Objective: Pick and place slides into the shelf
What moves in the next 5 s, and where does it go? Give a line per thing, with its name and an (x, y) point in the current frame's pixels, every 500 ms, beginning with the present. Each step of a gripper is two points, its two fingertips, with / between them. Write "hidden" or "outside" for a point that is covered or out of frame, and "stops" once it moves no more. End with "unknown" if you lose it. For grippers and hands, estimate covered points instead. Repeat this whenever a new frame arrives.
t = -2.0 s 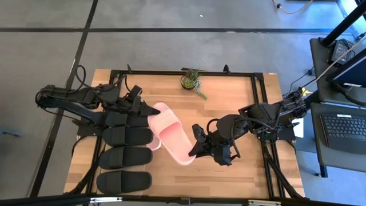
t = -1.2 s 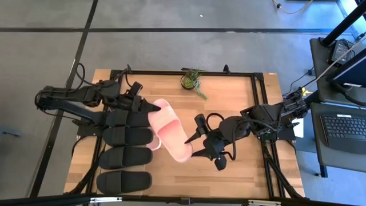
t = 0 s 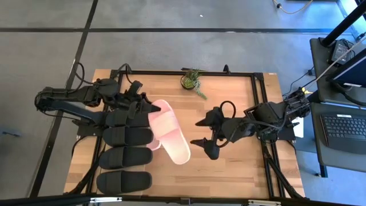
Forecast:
pink slide sandal: (169, 132) (165, 129) (167, 125) (168, 121) (168, 120) (166, 124) (172, 142) (177, 157) (180, 167) (175, 159) (164, 166)
robot's left gripper: (161, 109)/(161, 109) (160, 105)/(159, 106) (160, 102)/(160, 102) (160, 98)/(160, 99) (159, 96)/(158, 98) (158, 99)/(154, 103) (148, 94)/(142, 99) (135, 93)/(129, 99) (140, 96)/(135, 101) (141, 90)/(137, 96) (142, 91)/(138, 96)
robot's right gripper: (192, 143)/(196, 126) (183, 150)/(190, 136) (180, 153)/(187, 138) (180, 150)/(185, 139) (181, 144)/(183, 141) (183, 145)/(184, 142) (189, 156)/(190, 152) (207, 164)/(208, 161) (200, 170)/(200, 168) (196, 164)/(197, 163) (185, 175)/(185, 174)

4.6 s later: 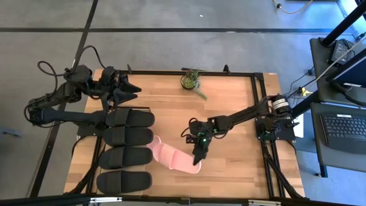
pink slide sandal: (174, 158) (162, 168) (149, 172) (142, 170) (142, 170) (142, 169) (141, 169) (141, 169) (141, 168) stops
robot's left gripper: (141, 90)/(138, 96) (142, 91)/(138, 96) (142, 94)/(140, 99) (142, 98)/(138, 103) stops
robot's right gripper: (194, 165)/(194, 164) (182, 177)/(182, 176) (166, 177)/(166, 176) (160, 176)/(160, 174) (161, 176)/(162, 173) (161, 176)/(161, 173) (160, 175)/(160, 172) (160, 172)/(161, 168) (158, 168)/(159, 164) (159, 165)/(160, 160) (158, 162)/(159, 155)

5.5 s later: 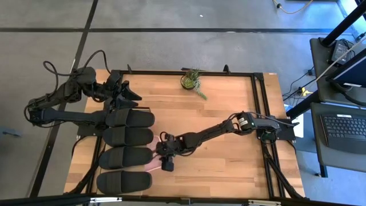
robot's left gripper: (142, 99)/(138, 104) (142, 99)/(138, 104) (142, 100)/(139, 105) (141, 103)/(139, 107) (142, 101)/(139, 106) (142, 102)/(139, 107) (142, 102)/(139, 107) (142, 102)/(139, 107) (133, 96)/(128, 103) (111, 95)/(105, 104) (109, 102)/(104, 111)
robot's right gripper: (160, 159)/(160, 152) (160, 157)/(161, 150) (165, 154)/(165, 147) (172, 158)/(170, 151) (168, 159)/(166, 152) (166, 161)/(164, 154) (163, 166)/(161, 159) (162, 166)/(161, 158) (168, 151)/(167, 143) (179, 143)/(176, 134) (177, 135)/(175, 126)

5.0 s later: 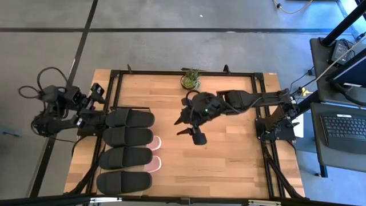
robot's left gripper: (109, 102)/(104, 111) (116, 101)/(112, 110) (117, 81)/(119, 88) (127, 86)/(130, 93) (134, 91)/(136, 97) (139, 93)/(140, 99) (140, 94)/(142, 99) (138, 89)/(140, 94) (130, 79)/(134, 82) (127, 78)/(132, 81) (126, 76)/(131, 79)
robot's right gripper: (177, 135)/(175, 126) (182, 125)/(181, 117) (212, 107)/(212, 100) (225, 108)/(225, 101) (228, 111)/(227, 105) stops

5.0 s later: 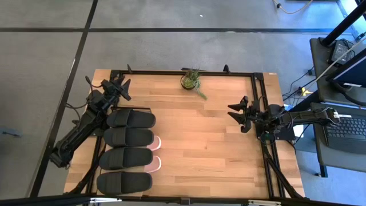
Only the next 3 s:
robot's right gripper: (227, 112)/(227, 106) (228, 110)/(229, 104) (233, 104)/(236, 97) (231, 106)/(234, 99) (233, 98)/(236, 92) (235, 94)/(239, 89) (235, 94)/(239, 89)

